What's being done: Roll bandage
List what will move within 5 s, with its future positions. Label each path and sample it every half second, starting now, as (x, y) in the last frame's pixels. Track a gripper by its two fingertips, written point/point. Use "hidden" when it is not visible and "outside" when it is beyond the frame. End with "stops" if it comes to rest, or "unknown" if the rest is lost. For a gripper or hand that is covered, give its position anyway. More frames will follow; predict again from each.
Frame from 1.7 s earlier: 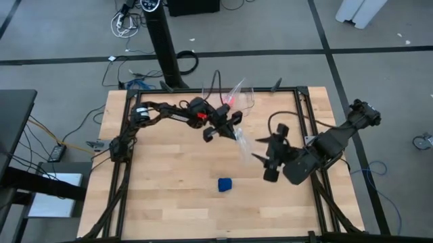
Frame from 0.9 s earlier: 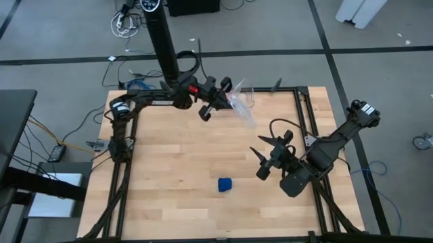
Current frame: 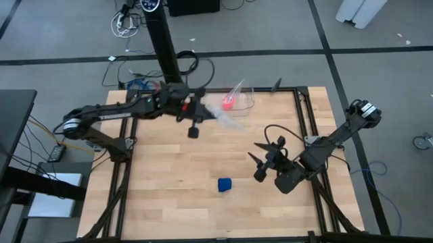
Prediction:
blue bandage roll: (225, 184) (225, 184) (224, 184) (224, 184) (224, 184) (222, 182) (224, 169) (222, 156) (218, 152) stops
clear plastic zip bag: (224, 118) (210, 135) (209, 140) (209, 145) (209, 148) (209, 148) (205, 149) (203, 152) (203, 152) (202, 150) (202, 148)
robot's left gripper: (219, 116)/(219, 116) (201, 137)/(201, 137) (200, 146)/(200, 146) (200, 147)/(199, 147) (200, 147)/(200, 147) (200, 147)/(200, 147) (199, 147)/(199, 147) (201, 153)/(201, 154) (204, 153)/(204, 153) (205, 153)/(205, 153) (206, 148)/(206, 148)
robot's right gripper: (249, 153)/(255, 144) (235, 187)/(235, 177) (228, 190)/(228, 175) (228, 193)/(228, 178) (225, 192)/(225, 177) (225, 189)/(226, 178) (225, 181)/(226, 175) (225, 158)/(226, 153) (223, 160)/(223, 154) (219, 156)/(220, 150) (219, 157)/(220, 151)

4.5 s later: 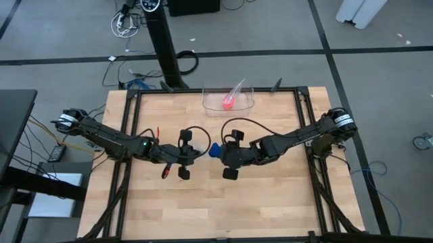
blue bandage roll: (216, 151) (216, 153) (212, 157) (212, 151) (212, 159) (211, 159) (211, 154) (215, 157) (219, 159) (215, 149) (213, 146)
clear plastic zip bag: (202, 150) (202, 148) (201, 151) (201, 146) (201, 148) (203, 148) (204, 146) (206, 148) (208, 149) (204, 141) (203, 138)
robot's left gripper: (205, 153)/(205, 153) (206, 148)/(206, 148) (208, 148)/(208, 148) (207, 150)/(207, 150) (207, 150)/(207, 150) (212, 153)/(212, 153) (213, 153)/(213, 153) (209, 154)/(209, 154) (211, 154)/(211, 155) (203, 144)/(203, 144) (202, 142)/(202, 142)
robot's right gripper: (219, 156)/(220, 150) (219, 157)/(220, 151) (215, 160)/(215, 155) (215, 156)/(216, 150) (216, 164)/(217, 158) (214, 162)/(215, 157) (211, 156)/(212, 150) (212, 154)/(214, 143) (225, 146)/(226, 134) (232, 159)/(233, 147) (215, 159)/(217, 150)

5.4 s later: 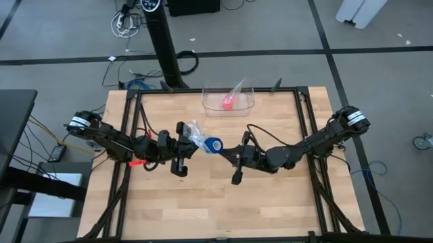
blue bandage roll: (213, 145) (221, 146) (227, 142) (227, 141) (227, 141) (228, 144) (232, 143) (235, 142) (234, 142) (234, 145) (233, 147)
clear plastic zip bag: (203, 138) (211, 140) (221, 140) (219, 138) (219, 139) (220, 142) (223, 142) (226, 141) (227, 141) (227, 145) (227, 147)
robot's left gripper: (202, 142)/(202, 143) (208, 148)/(208, 148) (210, 148)/(210, 150) (204, 145)/(204, 151) (205, 141)/(205, 148) (205, 145)/(205, 146) (202, 138)/(202, 139) (204, 140)/(204, 148) (215, 137)/(215, 149) stops
robot's right gripper: (217, 151)/(218, 151) (232, 147)/(232, 147) (239, 143)/(239, 143) (240, 142)/(240, 142) (240, 143)/(240, 143) (240, 145)/(240, 145) (248, 142)/(248, 142) (247, 144)/(247, 144) (247, 143)/(247, 143) (247, 145)/(247, 145) (247, 147)/(247, 147)

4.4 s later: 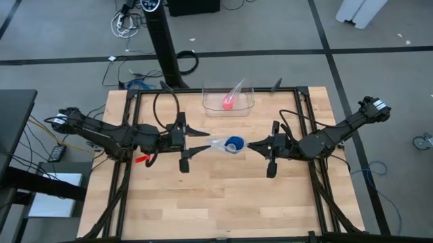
blue bandage roll: (234, 144) (233, 147) (231, 150) (227, 155) (223, 160) (216, 157) stops
clear plastic zip bag: (227, 144) (227, 147) (227, 149) (226, 153) (225, 157) (219, 155) stops
robot's left gripper: (210, 134)/(211, 145) (211, 137)/(212, 148) (218, 143)/(218, 152) (217, 152)/(217, 153) (216, 153)/(216, 154) (211, 153)/(211, 153) (212, 152)/(212, 152) (213, 153)/(213, 153) stops
robot's right gripper: (247, 145)/(247, 145) (247, 147)/(247, 147) (247, 150)/(247, 150) (250, 153)/(250, 153) (249, 154)/(249, 151) (241, 160)/(240, 153) (223, 160)/(223, 153) (211, 157)/(211, 149) stops

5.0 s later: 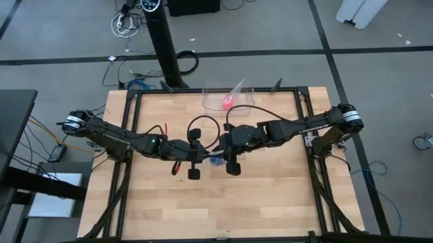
blue bandage roll: (216, 159) (216, 163) (216, 168) (218, 169) (222, 161) (220, 165) (216, 166) (203, 161) (204, 162) (208, 171) (211, 180)
clear plastic zip bag: (216, 157) (217, 160) (217, 163) (219, 165) (222, 161) (220, 163) (218, 164) (209, 160) (211, 163) (214, 177) (218, 191)
robot's left gripper: (214, 154)/(214, 155) (216, 155)/(216, 155) (216, 154)/(216, 157) (219, 158)/(218, 164) (219, 155)/(219, 161) (219, 157)/(219, 157) (220, 155)/(220, 155) (220, 151)/(220, 151) (216, 152)/(216, 152) (215, 151)/(215, 157) (210, 168)/(209, 171)
robot's right gripper: (213, 156)/(213, 152) (215, 154)/(215, 154) (218, 156)/(218, 156) (219, 156)/(219, 155) (220, 157)/(220, 156) (221, 159)/(221, 158) (222, 159)/(222, 158) (226, 162)/(226, 161) (228, 163)/(228, 163) (229, 161)/(229, 160) (235, 185)/(234, 178)

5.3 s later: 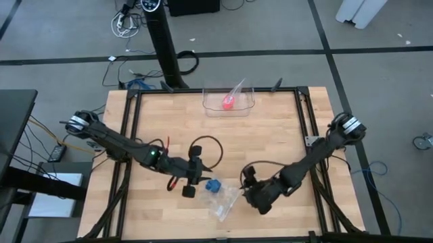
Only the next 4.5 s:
blue bandage roll: (213, 186) (213, 186) (208, 185) (211, 180) (219, 185) (226, 191) (227, 190) (221, 179) stops
clear plastic zip bag: (221, 199) (220, 199) (216, 198) (215, 190) (219, 196) (223, 202) (223, 200) (217, 190) stops
robot's left gripper: (212, 172)/(211, 178) (212, 171)/(212, 178) (213, 170)/(212, 177) (211, 170)/(211, 177) (208, 173)/(208, 181) (207, 173)/(207, 181) (206, 172)/(206, 180) (204, 169)/(204, 177) (201, 174)/(201, 182) (200, 174)/(200, 181)
robot's right gripper: (243, 195)/(240, 189) (238, 197)/(235, 193) (235, 191)/(233, 189) (233, 186)/(233, 186) (236, 174)/(236, 174) (238, 208)/(235, 202) (232, 199)/(230, 194) (226, 167)/(225, 162) (235, 197)/(233, 190) (231, 207)/(230, 200)

